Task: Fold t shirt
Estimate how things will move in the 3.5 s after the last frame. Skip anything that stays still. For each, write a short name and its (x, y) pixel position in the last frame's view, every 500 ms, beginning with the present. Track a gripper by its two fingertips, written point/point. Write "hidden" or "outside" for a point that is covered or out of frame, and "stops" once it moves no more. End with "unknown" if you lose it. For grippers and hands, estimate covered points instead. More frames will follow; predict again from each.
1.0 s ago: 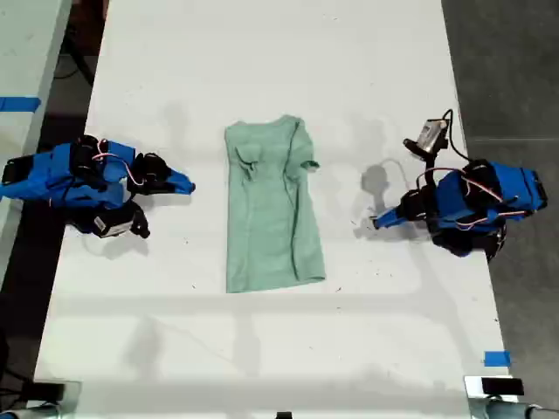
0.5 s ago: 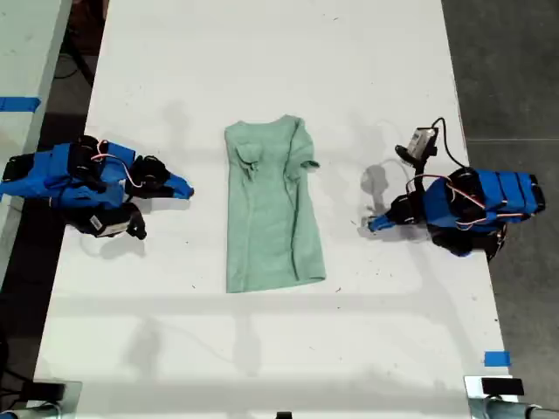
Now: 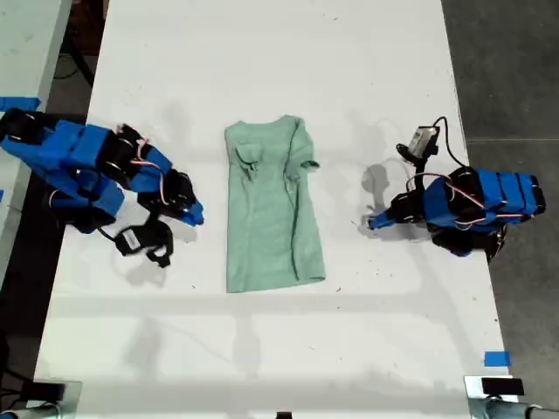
green t-shirt: (271, 208) (271, 208) (270, 208) (273, 211) (278, 214) (280, 217) (273, 217) (273, 217)
left gripper: (202, 220)/(197, 223) (251, 273)/(247, 275) (241, 274)/(234, 276) (252, 275)/(244, 277) (275, 276)/(269, 278) (293, 277)/(284, 279) (284, 260)/(255, 266) (257, 210)/(226, 218)

